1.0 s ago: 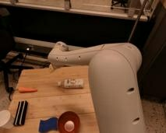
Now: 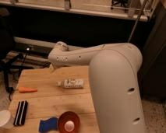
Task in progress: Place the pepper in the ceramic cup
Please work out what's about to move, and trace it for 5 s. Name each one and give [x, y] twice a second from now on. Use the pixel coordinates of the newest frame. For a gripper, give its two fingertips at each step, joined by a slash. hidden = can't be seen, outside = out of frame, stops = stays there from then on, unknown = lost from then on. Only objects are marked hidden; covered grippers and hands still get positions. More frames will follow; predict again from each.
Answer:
orange pepper: [27, 90] [27, 90] [27, 90] [27, 90] [27, 90] [27, 90] [27, 90] [27, 90] [27, 90] [25, 89] [18, 91]
robot's right gripper: [50, 71]/[64, 62] [50, 71]/[64, 62] [50, 71]/[64, 62] [48, 72]/[61, 63] [23, 82]/[35, 68] [12, 91]/[20, 76] [17, 93]/[25, 79] [20, 91]/[24, 84] [20, 92]/[21, 90] [19, 94]/[20, 92] [8, 83]/[9, 80]

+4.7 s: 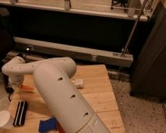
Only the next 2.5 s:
orange pepper: [24, 88] [14, 94] [5, 100] [3, 106] [2, 113] [1, 116]
robot's right gripper: [17, 90]/[18, 88] [2, 82]/[3, 79] outside outside outside outside

